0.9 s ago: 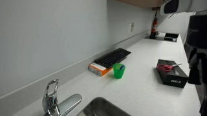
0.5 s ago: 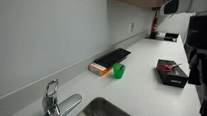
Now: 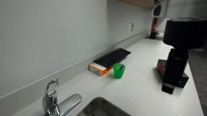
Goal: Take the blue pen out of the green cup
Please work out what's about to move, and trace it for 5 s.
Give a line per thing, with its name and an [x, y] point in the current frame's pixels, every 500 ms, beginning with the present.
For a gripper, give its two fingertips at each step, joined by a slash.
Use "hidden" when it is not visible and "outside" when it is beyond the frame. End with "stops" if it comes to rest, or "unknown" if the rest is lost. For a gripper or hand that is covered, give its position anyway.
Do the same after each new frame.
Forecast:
blue pen: [119, 71] [119, 71] [119, 71] [119, 71] [120, 71] [121, 70] [122, 68] [121, 55] [118, 63] [117, 80] [117, 89]
black robot gripper: [167, 93]/[170, 82] [140, 76]/[153, 68] [132, 72]/[147, 67] [126, 70]/[142, 67] [121, 69]/[136, 67] [122, 68]/[129, 67] [122, 66]/[125, 66] [120, 57]/[123, 57] [117, 64]/[121, 65] [117, 82]/[121, 82] [116, 89]/[123, 88]

